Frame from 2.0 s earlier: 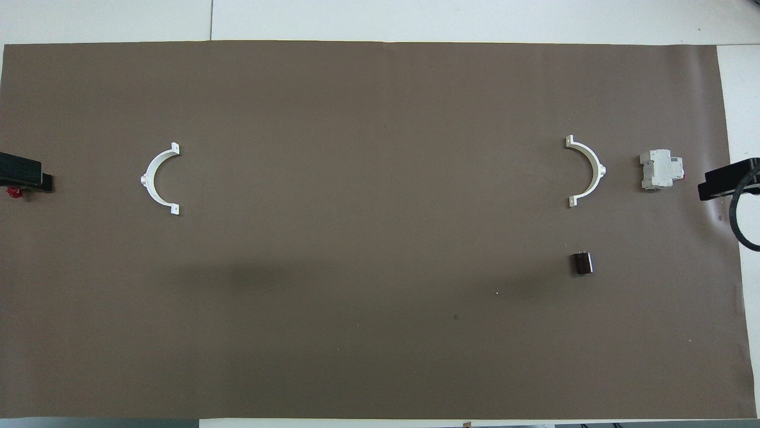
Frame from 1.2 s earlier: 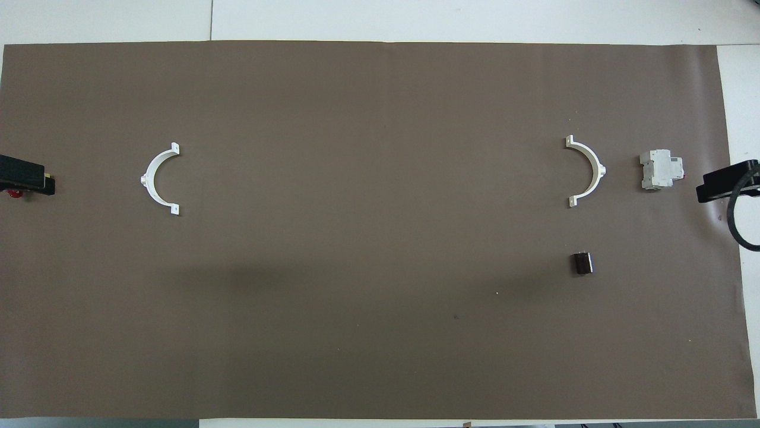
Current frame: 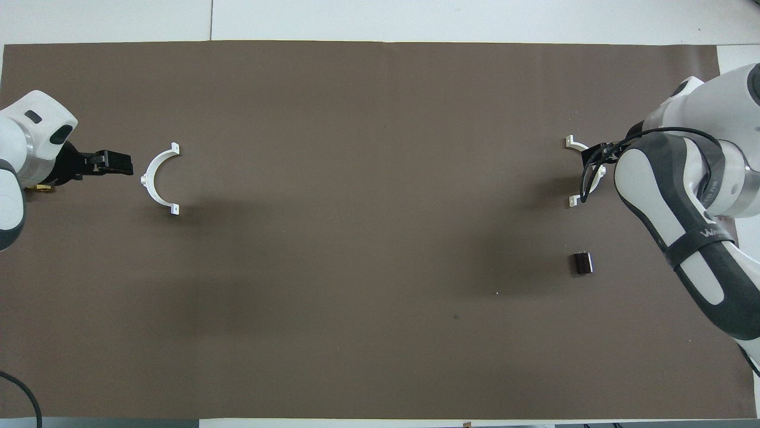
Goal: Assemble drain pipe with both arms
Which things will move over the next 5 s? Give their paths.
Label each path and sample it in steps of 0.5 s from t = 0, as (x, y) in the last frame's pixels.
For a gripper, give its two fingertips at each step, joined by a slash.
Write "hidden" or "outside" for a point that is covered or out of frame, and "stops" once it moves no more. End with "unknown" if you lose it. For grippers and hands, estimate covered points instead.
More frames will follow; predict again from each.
white half-ring pipe clamp: (160, 178) (160, 178) (160, 178) (161, 178) (154, 174) (147, 170) (131, 165) (148, 164) (223, 167) (299, 170) (340, 176)
white half-ring pipe clamp: (587, 170) (587, 170) (587, 170) (587, 170) (587, 171) (573, 176) (459, 158) (379, 175) (389, 192) (389, 199) (389, 199)
robot's left gripper: (145, 164)/(100, 169) (161, 171)/(121, 173) (161, 176)/(125, 176) (149, 176)/(140, 176) (141, 172)/(132, 172) (124, 166)/(115, 166) (114, 164)/(104, 164) (163, 160)/(153, 160) (227, 168)/(217, 169) (285, 171)/(276, 172) (332, 176)/(323, 177)
robot's right gripper: (623, 159)/(582, 167) (615, 165)/(584, 171) (612, 169)/(586, 174) (610, 171)/(589, 175) (608, 172)/(590, 176) (601, 165)/(592, 167) (460, 164)/(450, 163) (405, 187)/(395, 186) (411, 198)/(397, 197) (460, 171)/(416, 165) (651, 179)/(589, 168)

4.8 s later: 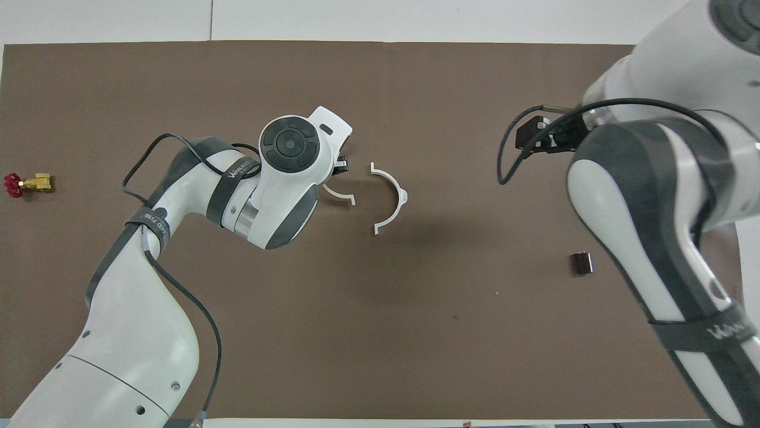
white half-ring pipe clamp: (335, 169) (347, 184) (357, 197) stops
robot's left gripper: (317, 171)/(308, 173) (338, 188)/(330, 189) (345, 197)/(336, 198) stops
robot's right gripper: (569, 161)/(516, 151) (715, 203)/(646, 196) (707, 212)/(640, 208) (708, 214)/(641, 211) (721, 210)/(654, 208) (728, 210)/(661, 208) (736, 210)/(670, 207) (744, 211)/(677, 206) (744, 211)/(677, 206) (745, 203)/(678, 198) (745, 199)/(678, 195)

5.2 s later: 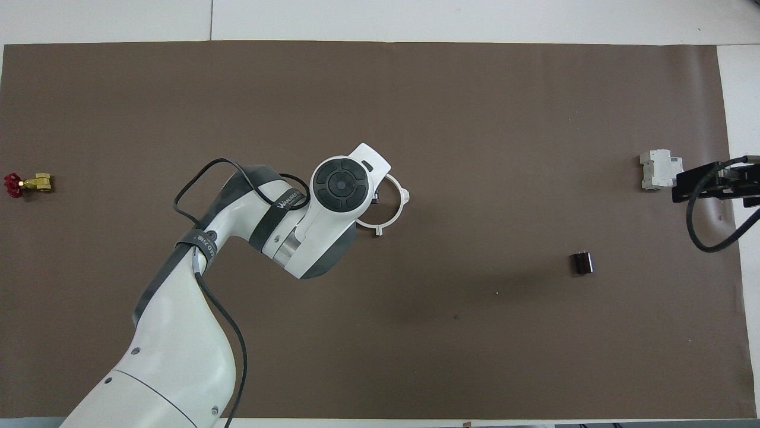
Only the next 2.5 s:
robot's left gripper: (353, 196)/(332, 198) (312, 170)/(268, 180) (216, 154)/(168, 167) (123, 171)/(69, 183) (52, 181)/outside (48, 186)/outside

